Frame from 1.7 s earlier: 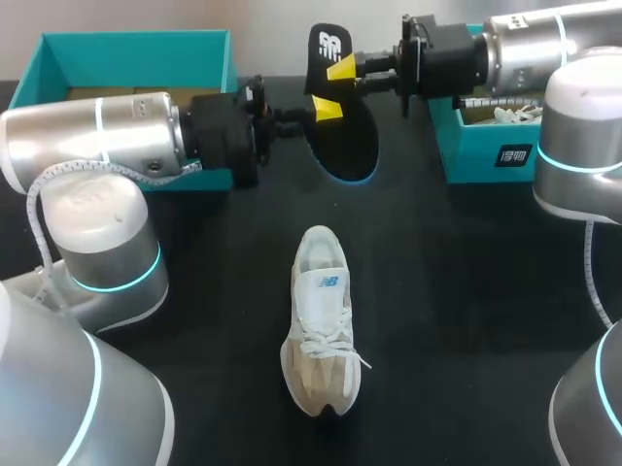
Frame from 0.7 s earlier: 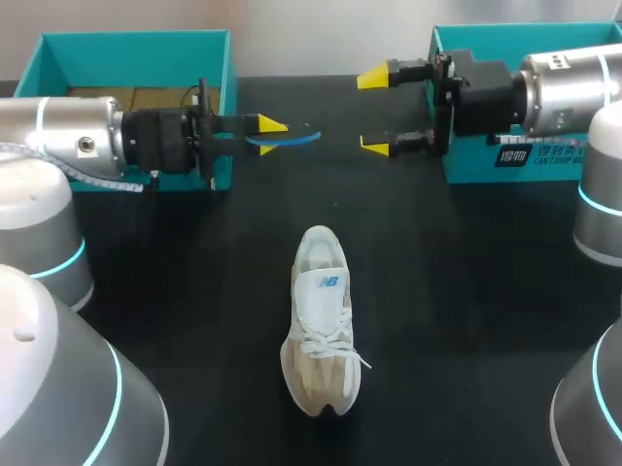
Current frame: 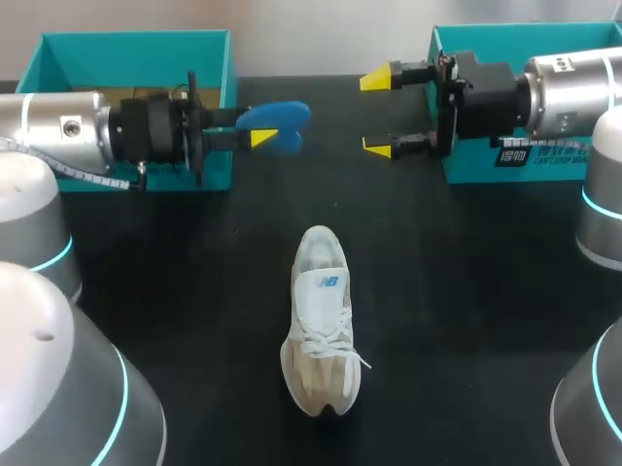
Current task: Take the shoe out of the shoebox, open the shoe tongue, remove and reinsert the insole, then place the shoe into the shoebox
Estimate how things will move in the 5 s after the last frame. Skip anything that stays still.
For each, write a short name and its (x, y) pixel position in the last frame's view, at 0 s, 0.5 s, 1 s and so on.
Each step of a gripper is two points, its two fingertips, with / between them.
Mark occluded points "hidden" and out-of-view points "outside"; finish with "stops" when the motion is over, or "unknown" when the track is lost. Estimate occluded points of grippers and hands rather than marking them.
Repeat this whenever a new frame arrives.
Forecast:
black and blue insole: (276, 124) (275, 132) (273, 140) (275, 151) (281, 167) (287, 183) (290, 183) (294, 183) stops
robot's left gripper: (277, 132)/(277, 136) (266, 139)/(267, 142) (265, 136)/(265, 138) (278, 144)/(279, 143) (275, 147)/(275, 145) (283, 162)/(283, 158) (292, 163)/(292, 160) stops
robot's right gripper: (360, 95)/(362, 147) (360, 95)/(362, 147) (360, 95)/(362, 147) (360, 95)/(362, 147) (360, 95)/(362, 147) (360, 95)/(362, 147) (352, 97)/(366, 147) (340, 76)/(376, 123) (308, 69)/(362, 102) (276, 93)/(341, 104) (246, 123)/(313, 119)

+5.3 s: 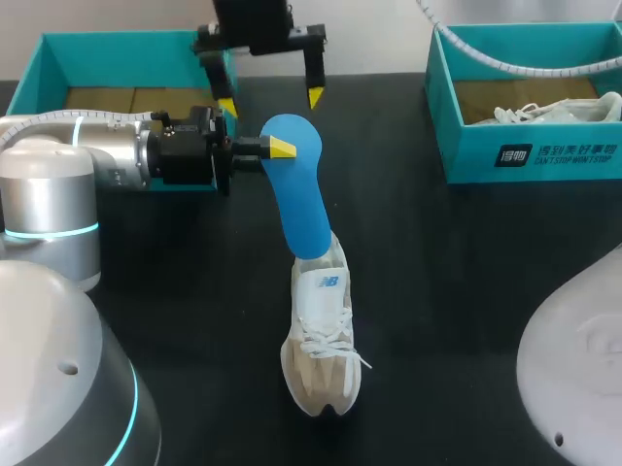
black and blue insole: (296, 183) (296, 183) (296, 183) (296, 183) (296, 183) (296, 183) (296, 181) (286, 157) (274, 132) (265, 115) (253, 107)
robot's left gripper: (295, 162)/(295, 159) (295, 162)/(295, 159) (295, 162)/(295, 159) (295, 162)/(295, 159) (295, 162)/(295, 159) (295, 162)/(295, 159) (295, 162)/(295, 159) (284, 142)/(284, 140) (272, 130)/(272, 130) (266, 119)/(266, 120) (255, 115)/(255, 117)
robot's right gripper: (241, 121)/(307, 112) (275, 79)/(345, 83) (306, 78)/(370, 96) (330, 95)/(383, 124) (345, 93)/(377, 135) (350, 103)/(363, 151) (349, 108)/(355, 157) stops

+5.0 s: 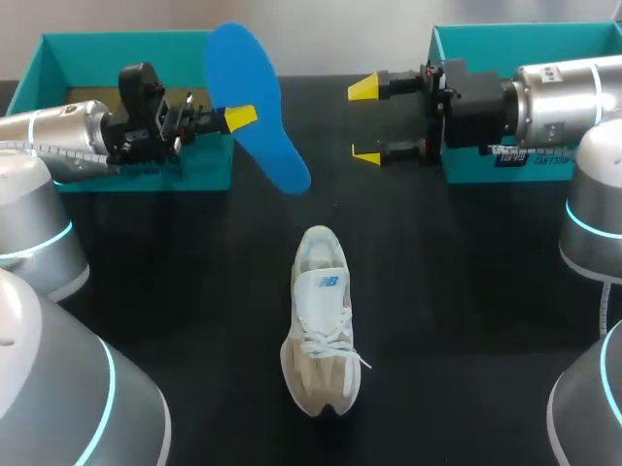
black and blue insole: (253, 107) (261, 114) (264, 118) (275, 132) (278, 148) (275, 153) (273, 146) (274, 153) (279, 152) (284, 150) (289, 149)
robot's left gripper: (255, 115)/(255, 117) (265, 127)/(265, 131) (269, 129)/(268, 133) (276, 135)/(276, 139) (277, 159)/(277, 162) (275, 161)/(275, 165) (274, 156)/(274, 158) (274, 162)/(275, 165) (277, 163)/(277, 166) (283, 159)/(284, 161) (289, 159)/(290, 161)
robot's right gripper: (348, 105)/(352, 154) (348, 104)/(352, 153) (348, 104)/(352, 153) (348, 104)/(352, 153) (348, 104)/(352, 154) (348, 104)/(352, 154) (346, 107)/(351, 156) (319, 150)/(328, 192) (311, 155)/(323, 195) (286, 165)/(299, 195) (281, 178)/(287, 191)

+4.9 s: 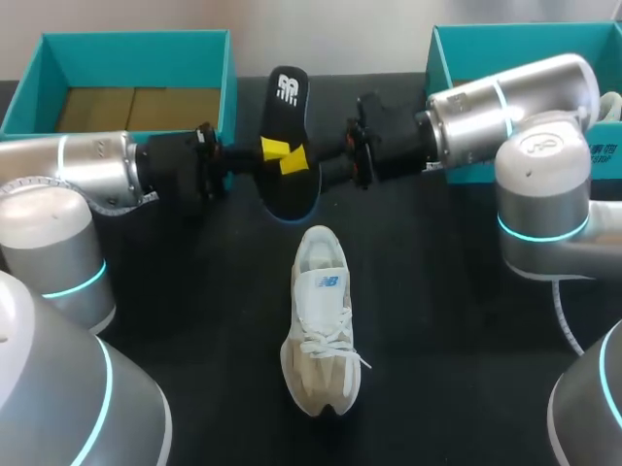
black and blue insole: (289, 149) (292, 150) (291, 150) (289, 150) (293, 152) (304, 149) (307, 147) (312, 139) (316, 136) (318, 141) (318, 147)
robot's left gripper: (288, 158)/(288, 160) (292, 159)/(292, 161) (292, 160)/(292, 162) (290, 160)/(291, 162) (287, 157)/(288, 166) (254, 150)/(251, 197) (249, 153)/(237, 203) (260, 179)/(241, 232) (253, 195)/(227, 249) (255, 221)/(235, 275) (262, 227)/(245, 279)
robot's right gripper: (281, 176)/(288, 191) (280, 182)/(284, 190) (280, 181)/(283, 188) (279, 180)/(283, 188) (282, 183)/(283, 185) (295, 184)/(296, 185) (296, 184)/(297, 185) (306, 178)/(306, 178) (304, 182)/(305, 182) (309, 188)/(310, 188) (304, 194)/(305, 194)

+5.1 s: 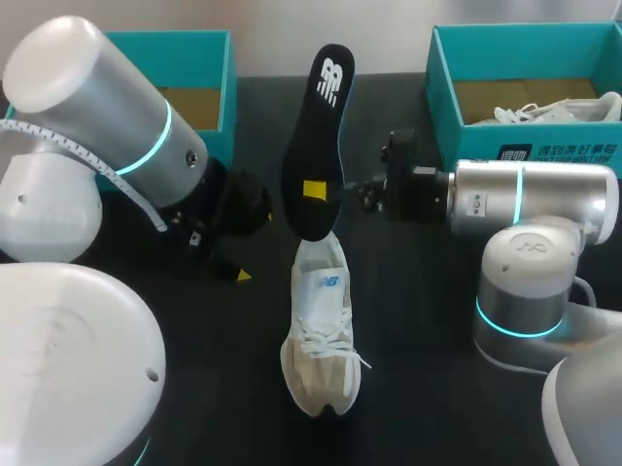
black and blue insole: (318, 147) (324, 155) (323, 158) (320, 163) (317, 169) (314, 175) (318, 180) (321, 187) (319, 198) (322, 206) (321, 216)
robot's left gripper: (263, 227)/(246, 279) (263, 248)/(258, 300) (263, 253)/(260, 303) (271, 254)/(269, 303) (280, 253)/(279, 302) stops
robot's right gripper: (304, 194)/(305, 194) (312, 204)/(312, 203) (314, 201)/(315, 200) (310, 212)/(310, 212) (311, 215)/(311, 214) (305, 223)/(305, 223) (307, 226)/(307, 225) (313, 233)/(313, 232) (308, 244)/(308, 243) (312, 251)/(312, 250) (311, 262)/(311, 261)

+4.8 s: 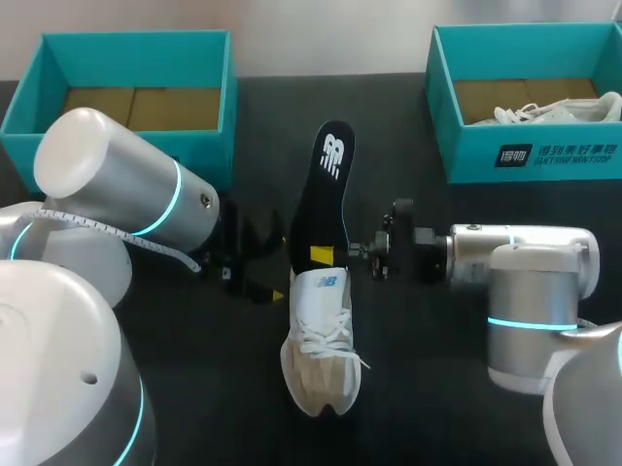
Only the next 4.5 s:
black and blue insole: (322, 213) (321, 220) (319, 235) (324, 231) (324, 228) (324, 228) (321, 241) (318, 253) stops
robot's right gripper: (311, 258)/(311, 257) (312, 267)/(312, 266) (311, 281)/(311, 281) (309, 282)/(310, 278) (306, 274)/(307, 269) (306, 257)/(307, 252) (306, 261)/(306, 260) (306, 284)/(306, 284) (303, 281)/(304, 276) (302, 266)/(304, 259)

